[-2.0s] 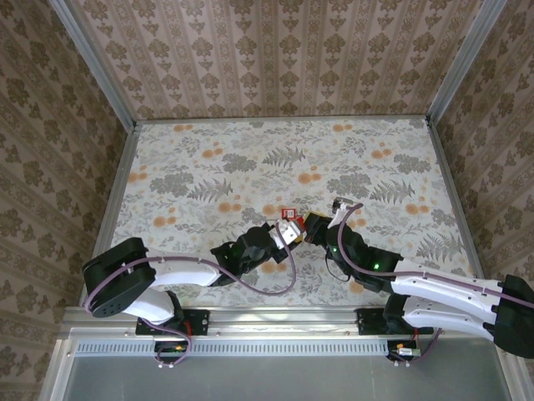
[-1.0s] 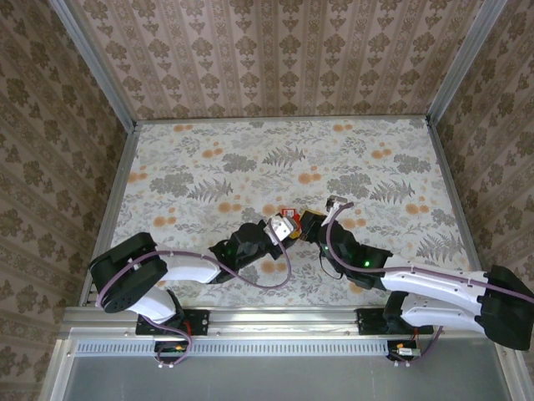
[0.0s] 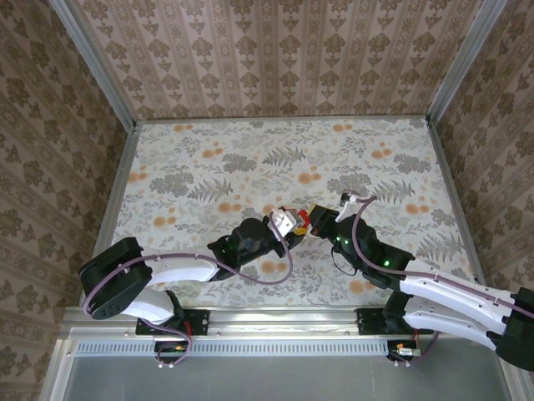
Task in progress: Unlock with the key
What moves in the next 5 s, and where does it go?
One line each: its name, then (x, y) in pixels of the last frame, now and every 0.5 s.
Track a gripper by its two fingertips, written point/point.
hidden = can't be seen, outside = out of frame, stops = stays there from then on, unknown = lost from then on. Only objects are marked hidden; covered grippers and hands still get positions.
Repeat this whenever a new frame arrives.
red padlock: (300, 220) (302, 228) (303, 229) (307, 229) (310, 225) (314, 220) (318, 219) (315, 220) (310, 221) (307, 224) (306, 230)
robot's left gripper: (298, 219)/(305, 228) (299, 228)/(306, 238) (299, 229)/(305, 239) (302, 229)/(308, 239) (307, 224)/(314, 234) (314, 219)/(321, 229) (317, 218)/(324, 228) (315, 220)/(322, 230) (310, 220)/(316, 229) (304, 224)/(310, 233) (300, 228)/(306, 237)
robot's right gripper: (311, 208)/(312, 208) (311, 216)/(312, 216) (311, 218)/(312, 218) (317, 218)/(317, 218) (322, 211)/(323, 211) (326, 204)/(327, 204) (329, 202)/(330, 202) (326, 205)/(327, 205) (320, 207)/(321, 207) (315, 212)/(316, 212) (311, 216)/(311, 216)

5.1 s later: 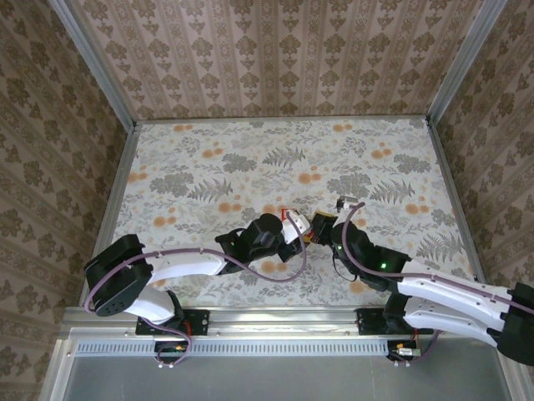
red padlock: (305, 231) (316, 221) (320, 222) (320, 220) (319, 218) (319, 216) (325, 217) (327, 217) stops
small metal key: hidden hidden hidden hidden hidden (336, 202) (339, 201) (339, 205) (339, 210) stops
robot's left gripper: (303, 227)/(309, 236) (315, 220)/(321, 229) (320, 223)/(326, 232) (318, 219)/(325, 228) (320, 218)/(327, 227) (323, 215)/(329, 224) stops
robot's right gripper: (314, 216)/(315, 216) (326, 204)/(327, 204) (329, 206)/(330, 206) (328, 204)/(330, 204) (323, 206)/(328, 206) (323, 207)/(333, 206) (325, 201)/(339, 200) (337, 192)/(350, 191) (337, 192)/(345, 191) (336, 194)/(342, 194) (338, 196)/(338, 196)

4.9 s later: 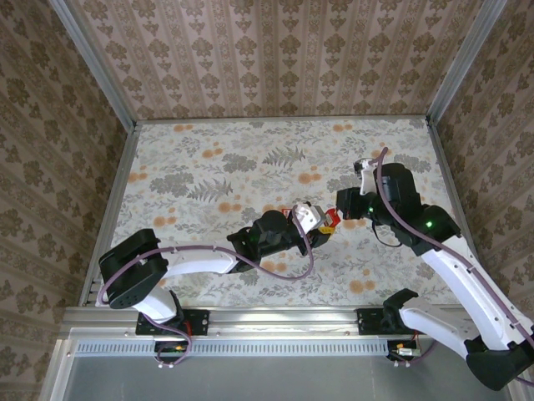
red padlock: (329, 219) (329, 221) (326, 220) (324, 216) (320, 213) (316, 209) (311, 214) (312, 217) (312, 222) stops
small metal key: (340, 213) (341, 216) (339, 216) (336, 213) (332, 210) (329, 208) (327, 217) (328, 221) (327, 226) stops
robot's left gripper: (326, 218)/(332, 227) (326, 219)/(332, 228) (324, 218)/(330, 227) (321, 215)/(327, 224) (320, 214)/(326, 224) (308, 206)/(312, 217) (306, 210)/(309, 221) (307, 212)/(309, 222) (306, 217)/(307, 228) stops
robot's right gripper: (338, 195)/(339, 195) (340, 199)/(340, 199) (338, 203)/(338, 203) (330, 202)/(330, 202) (333, 203)/(338, 203) (341, 193)/(355, 193) (342, 202)/(354, 205) (336, 212)/(345, 215) (334, 218)/(343, 222) (329, 226)/(338, 229) (328, 231)/(338, 234)

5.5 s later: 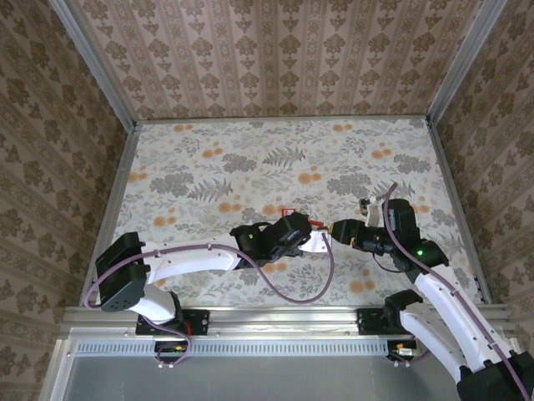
red padlock: (313, 225) (314, 226) (314, 227) (310, 223) (315, 218) (316, 216) (317, 214) (319, 211) (321, 210) (323, 209) (326, 208)
robot's left gripper: (307, 222)/(308, 233) (309, 223)/(310, 234) (309, 222)/(309, 232) (305, 220)/(306, 231) (310, 211)/(311, 219) (315, 205)/(315, 212) (315, 207)/(316, 214) (315, 208)/(316, 214) (317, 209)/(318, 215) (316, 206)/(319, 217) (292, 202)/(297, 212)
robot's right gripper: (329, 230)/(339, 233) (328, 227)/(338, 231) (329, 226)/(340, 230) (332, 215)/(340, 223) (328, 210)/(332, 225) (326, 213)/(328, 223) (323, 212)/(325, 218) (322, 210)/(323, 218) (322, 209)/(323, 216) (323, 209)/(325, 216) (332, 198)/(333, 204)

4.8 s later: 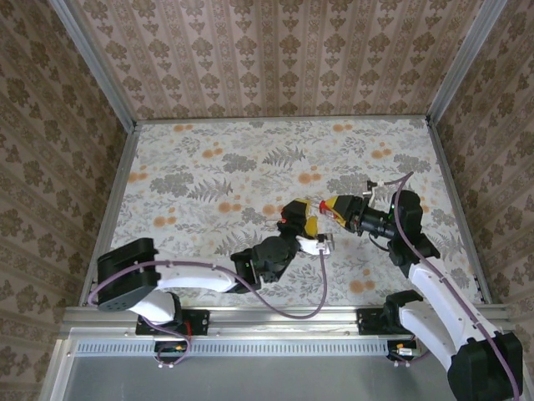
red padlock: (324, 208) (328, 207) (328, 212) (328, 217) (329, 220) (328, 223) stops
robot's left gripper: (308, 202)/(313, 217) (272, 187)/(280, 199) (297, 210)/(302, 221) (315, 217)/(316, 222) (311, 219)/(313, 227) (306, 208)/(310, 225) (311, 223)/(311, 224) (310, 223)/(310, 223) (308, 222)/(308, 223) (306, 219)/(307, 221) (294, 210)/(297, 222)
robot's right gripper: (327, 203)/(329, 209) (331, 201)/(333, 207) (331, 204)/(332, 210) (330, 210)/(331, 216) (330, 214)/(332, 220) stops

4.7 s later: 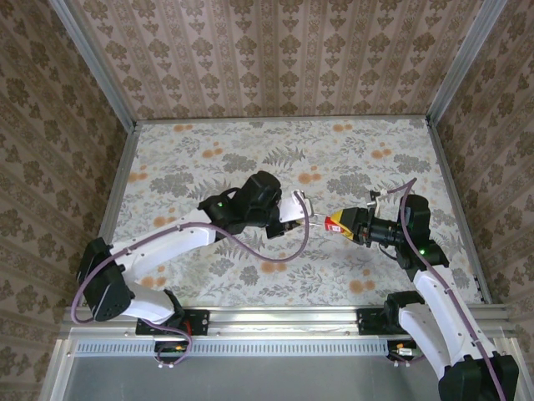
robot's left gripper: (299, 215)/(300, 219) (295, 209)/(299, 223) (317, 219)/(320, 241) (326, 208)/(330, 228) (330, 210)/(332, 222) (330, 211)/(331, 220) (328, 213)/(329, 223) (321, 207)/(323, 218) (327, 221)/(328, 232) (324, 229)/(325, 240) (321, 227)/(323, 237)
robot's right gripper: (332, 218)/(334, 223) (332, 217)/(334, 223) (334, 214)/(336, 220) (334, 214)/(336, 221) (334, 214)/(335, 221) (334, 214)/(336, 221) (335, 209)/(339, 221) (372, 194)/(379, 210) (372, 193)/(380, 209) (370, 196)/(377, 212) (370, 198)/(377, 213)

